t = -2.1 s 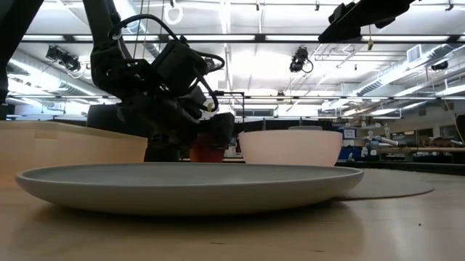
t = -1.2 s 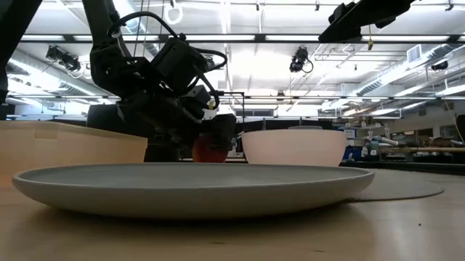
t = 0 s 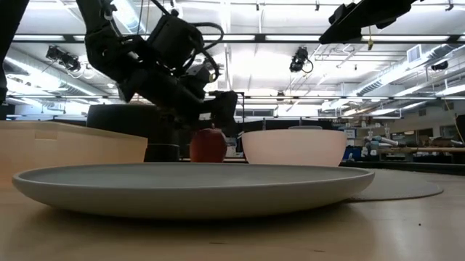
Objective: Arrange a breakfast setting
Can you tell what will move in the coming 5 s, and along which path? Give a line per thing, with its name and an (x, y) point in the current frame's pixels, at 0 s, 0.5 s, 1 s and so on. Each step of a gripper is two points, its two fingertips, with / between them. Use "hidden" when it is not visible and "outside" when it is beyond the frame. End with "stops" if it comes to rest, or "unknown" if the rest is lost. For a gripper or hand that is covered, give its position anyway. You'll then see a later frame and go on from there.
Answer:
bagel half: (135, 117) (135, 117) (135, 117) (135, 117) (135, 117) (135, 117) (135, 117) (135, 117) (135, 117) (135, 117) (149, 100)
robot's left gripper: (208, 127)/(234, 126) (209, 92)/(234, 86) (169, 73)/(187, 70) (155, 77)/(170, 78) (152, 96)/(166, 99) (136, 101)/(149, 103) (138, 103)/(144, 102) (136, 102)/(137, 102) (139, 102)/(138, 102) (138, 102)/(137, 101) (137, 99)/(136, 99)
robot's right gripper: (339, 29)/(321, 41) (340, 30)/(322, 43) (340, 31)/(322, 43) (341, 32)/(322, 43) (347, 47)/(327, 56) (347, 45)/(328, 56) (353, 44)/(333, 58) (362, 41)/(339, 56) (365, 45)/(342, 60) (379, 40)/(351, 57) (381, 39)/(352, 56)

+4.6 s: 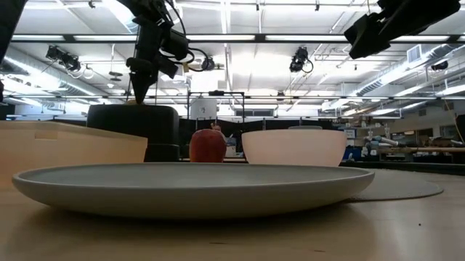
bagel half: (135, 117) (152, 96) (169, 75) (189, 55) (214, 59) (225, 118) (230, 132) (216, 160) (209, 173) stops
robot's left gripper: (138, 102)/(137, 101) (137, 94)/(137, 94) (159, 61)/(158, 61) (183, 27)/(182, 27) (206, 18)/(205, 18) (196, 82)/(194, 83) (197, 96)/(195, 97) (175, 122)/(158, 125) (179, 49)/(161, 43) outside outside
robot's right gripper: (381, 39)/(352, 56) (381, 39)/(352, 56) (374, 35)/(347, 52) (351, 32)/(333, 44) (335, 26)/(322, 33) (335, 25)/(323, 34) (336, 39)/(323, 47) (335, 33)/(320, 43) (323, 13)/(309, 24) (314, 15)/(304, 25) (304, 2)/(297, 16)

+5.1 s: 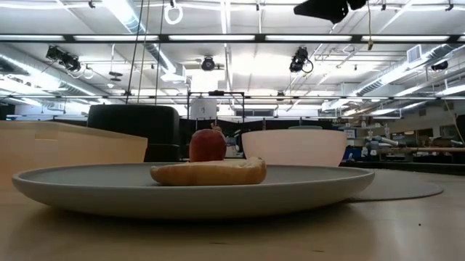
orange cereal box: hidden hidden hidden hidden hidden hidden hidden (1, 12) (17, 12) (69, 10) (105, 8)
robot's right gripper: outside/(295, 11) outside/(265, 8) outside/(237, 19) outside/(238, 1) outside outside outside outside outside/(219, 32) outside/(190, 6) outside

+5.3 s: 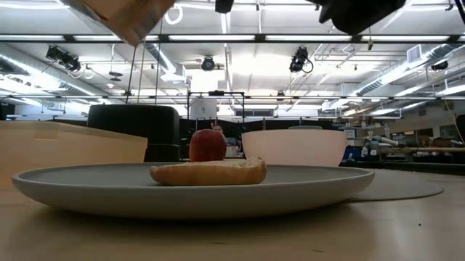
orange cereal box: (122, 7) (137, 7) (183, 11) (263, 17) (320, 21) (352, 28) (352, 39) (352, 51) (345, 54) (346, 49) (358, 48)
robot's left gripper: outside outside outside outside outside (153, 1)/outside (158, 26)/(163, 18) (158, 28)/(164, 19) (159, 26)/(165, 16) (160, 24)/(166, 14) (161, 23)/(167, 12)
robot's right gripper: outside outside outside outside/(315, 4) outside/(370, 9) outside/(404, 13) (425, 12)/(404, 23) (413, 2)/(391, 10) (402, 3)/(380, 9) outside/(380, 0) outside

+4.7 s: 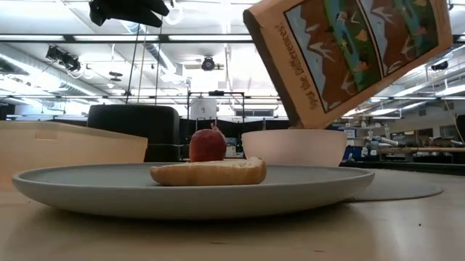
orange cereal box: (349, 45) (365, 51) (351, 43) (357, 35) (385, 29) (394, 23) (389, 7) (401, 4) (385, 3) (378, 4) (365, 5)
robot's left gripper: (160, 24)/(166, 14) (161, 23)/(167, 12) (161, 23)/(167, 12) (164, 18)/(170, 6) outside outside (233, 29)/(237, 18) outside outside outside outside
robot's right gripper: outside outside/(398, 4) outside/(382, 1) outside outside/(423, 2) outside/(430, 8) outside outside outside outside outside

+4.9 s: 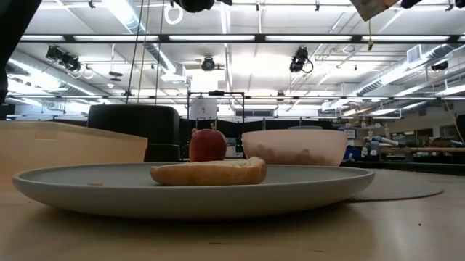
orange cereal box: (373, 5) (333, 5) (240, 14) (169, 22) hidden hidden hidden hidden hidden hidden hidden

